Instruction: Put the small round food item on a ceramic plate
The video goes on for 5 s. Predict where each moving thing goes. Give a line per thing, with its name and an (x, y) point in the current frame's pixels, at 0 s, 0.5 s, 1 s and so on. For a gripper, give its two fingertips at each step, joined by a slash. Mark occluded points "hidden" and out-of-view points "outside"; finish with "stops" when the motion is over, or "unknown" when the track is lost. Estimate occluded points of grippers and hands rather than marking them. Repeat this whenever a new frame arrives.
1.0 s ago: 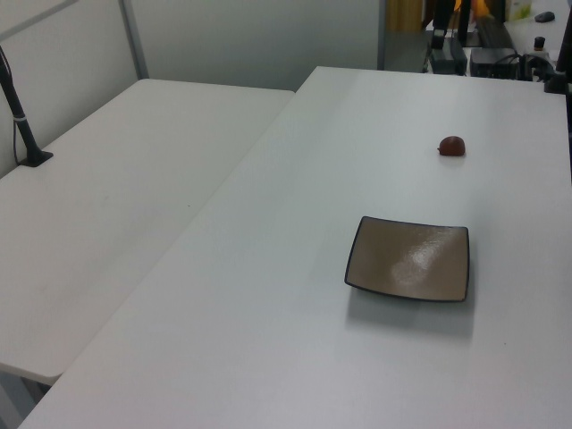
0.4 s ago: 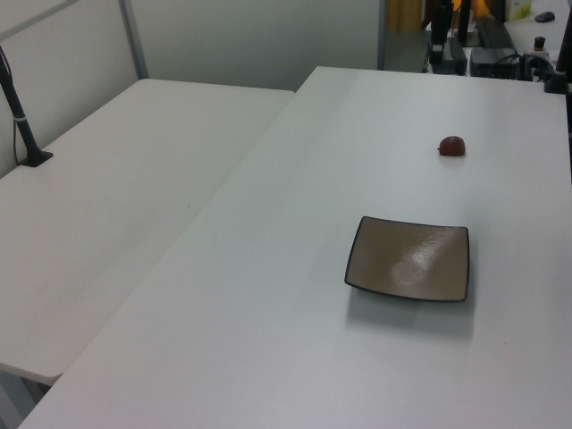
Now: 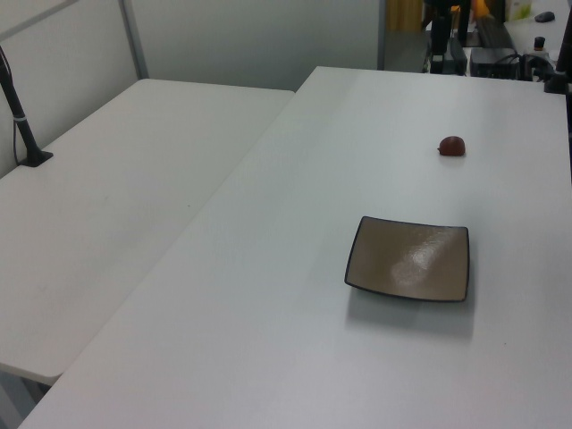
small round reddish-brown food item: (452, 147) (452, 147) (452, 147) (452, 147) (452, 147) (452, 147) (452, 147) (454, 147) (459, 132) (464, 94) (458, 66)
gripper: (438, 60)/(436, 74) (436, 62)/(435, 77) (435, 66)/(433, 81) (438, 87)/(435, 102) (437, 111)/(433, 128) (444, 130)/(442, 150) (449, 141)/(448, 160) (448, 148)/(448, 157) (456, 141)/(456, 145) (460, 101)/(460, 104) (453, 69)/(454, 72)

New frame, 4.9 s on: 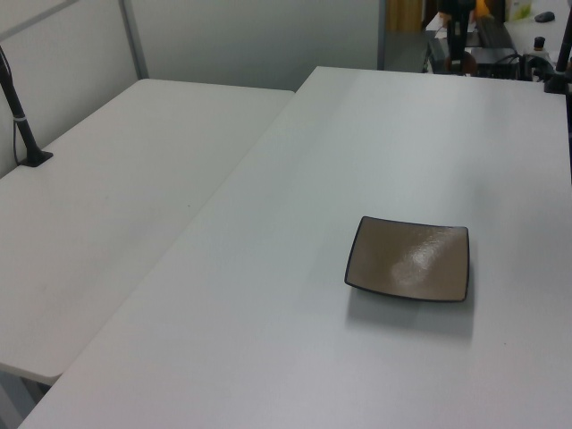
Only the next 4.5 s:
small round reddish-brown food item: (461, 63) (445, 77) (429, 102) (412, 156) (405, 209) (403, 246) (404, 259) stops
gripper: (455, 72)/(456, 75) (440, 81)/(441, 84) (426, 110)/(425, 115) (406, 162)/(404, 167) (400, 222)/(398, 229) (397, 252)/(395, 259) (401, 258)/(398, 268) (401, 239)/(391, 266) (416, 131)/(401, 152) (453, 49)/(442, 65)

